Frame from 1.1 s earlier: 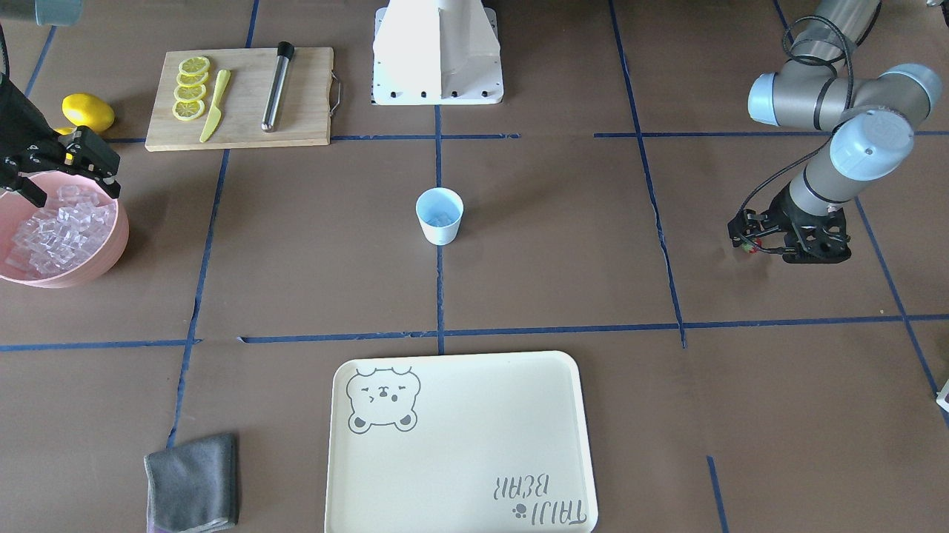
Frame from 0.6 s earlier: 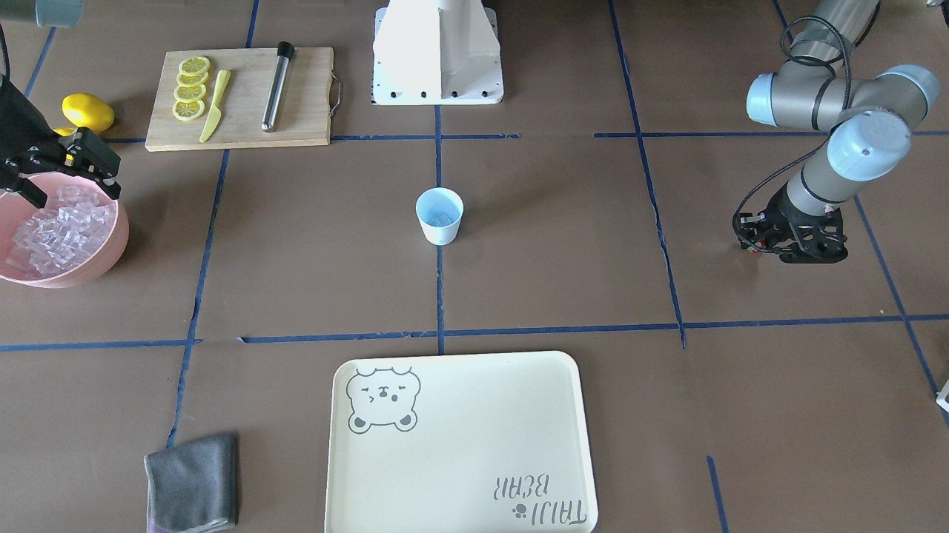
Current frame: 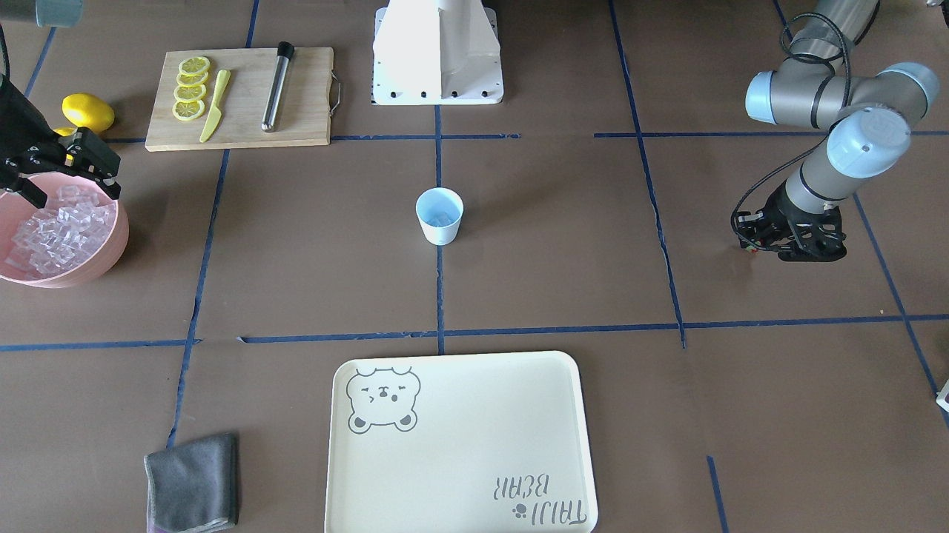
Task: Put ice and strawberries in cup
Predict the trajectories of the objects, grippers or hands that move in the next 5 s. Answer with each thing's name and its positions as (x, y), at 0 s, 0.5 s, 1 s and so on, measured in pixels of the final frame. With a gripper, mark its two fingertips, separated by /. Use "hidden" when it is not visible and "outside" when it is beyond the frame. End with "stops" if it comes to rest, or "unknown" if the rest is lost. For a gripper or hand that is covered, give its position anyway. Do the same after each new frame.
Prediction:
red strawberry: (752, 246) (647, 217) (542, 189) (475, 182) (447, 196) (434, 203) (434, 206) (433, 214) stops
right gripper: (746, 247)/(761, 249) (640, 218)/(656, 220) (535, 189)/(551, 191) (468, 182)/(484, 183) (439, 195)/(456, 197) (426, 201)/(443, 203) (424, 201)/(449, 203) (419, 201)/(462, 203) (515, 197)/(567, 201) (595, 194)/(649, 200) outside

